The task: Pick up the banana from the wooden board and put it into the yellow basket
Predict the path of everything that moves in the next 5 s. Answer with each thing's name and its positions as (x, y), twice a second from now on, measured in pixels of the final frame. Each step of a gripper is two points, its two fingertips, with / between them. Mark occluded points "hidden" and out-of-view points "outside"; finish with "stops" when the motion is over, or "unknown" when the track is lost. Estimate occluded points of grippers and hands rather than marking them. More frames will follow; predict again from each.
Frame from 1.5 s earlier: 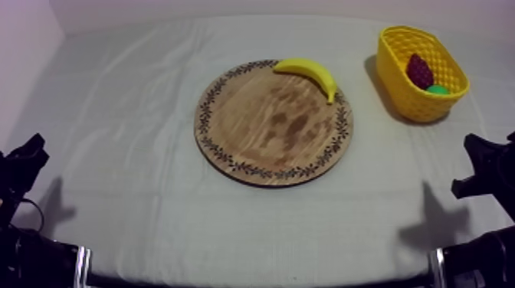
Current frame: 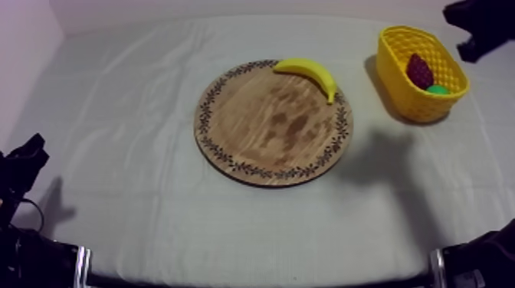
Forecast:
yellow banana: (311, 73) (311, 73) (311, 73) (311, 73) (311, 73) (311, 73) (309, 75) (317, 65) (359, 52) (414, 51) (406, 65)
robot's right gripper: (460, 23)/(460, 23) (377, 13)/(377, 13) (348, 40)/(349, 38) (332, 59)/(361, 25) (318, 70)/(346, 39) (303, 90)/(328, 61) (301, 85)/(317, 68) (308, 73)/(319, 62) (352, 53)/(365, 40) (418, 61)/(431, 50) (423, 62)/(436, 53)

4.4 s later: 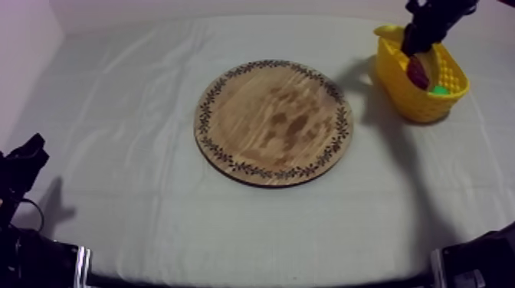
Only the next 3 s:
yellow banana: (416, 47) (406, 64) (406, 71) stops
robot's right gripper: (411, 56)/(424, 44) (424, 62)/(437, 53) (425, 64)/(443, 53) (435, 73)/(437, 73) (459, 135)/(460, 135) (472, 163)/(473, 162) (473, 154)/(473, 154)

